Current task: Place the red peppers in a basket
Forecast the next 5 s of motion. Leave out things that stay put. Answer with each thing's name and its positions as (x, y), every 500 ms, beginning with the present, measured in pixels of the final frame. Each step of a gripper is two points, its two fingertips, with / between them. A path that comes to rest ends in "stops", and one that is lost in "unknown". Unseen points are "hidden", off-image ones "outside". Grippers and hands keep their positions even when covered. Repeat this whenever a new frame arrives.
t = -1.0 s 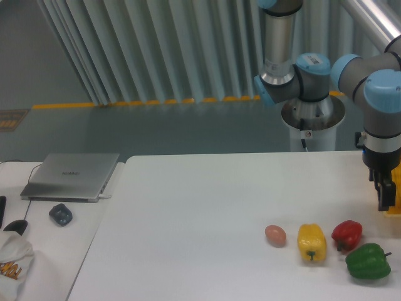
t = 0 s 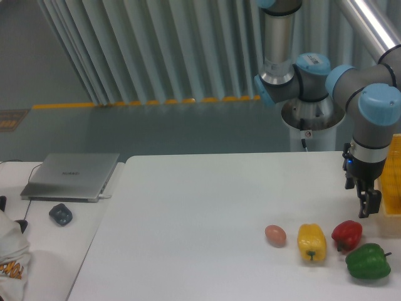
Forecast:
red bell pepper: (347, 235) (347, 235) (347, 235) (347, 235) (347, 235) (347, 235) (347, 235) (346, 236) (346, 234) (348, 226) (360, 206)
gripper: (362, 216)/(349, 189) (351, 222)/(334, 197) (352, 232)/(335, 205) (358, 237)/(339, 210) (366, 235)/(339, 211) (366, 236)/(336, 215) (365, 241)/(334, 221) (363, 244)/(333, 223) (355, 239)/(340, 229) (356, 231)/(344, 223) (362, 212)/(352, 202)

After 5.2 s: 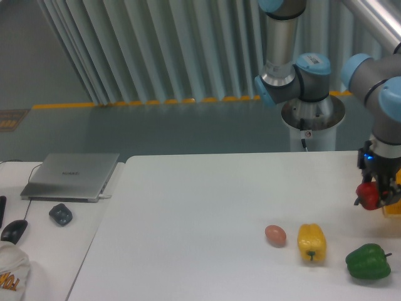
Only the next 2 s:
red bell pepper: (370, 195) (387, 179) (398, 187) (400, 198) (400, 200)
gripper: (380, 198)/(372, 187) (390, 185)/(385, 175) outside outside outside/(394, 176)

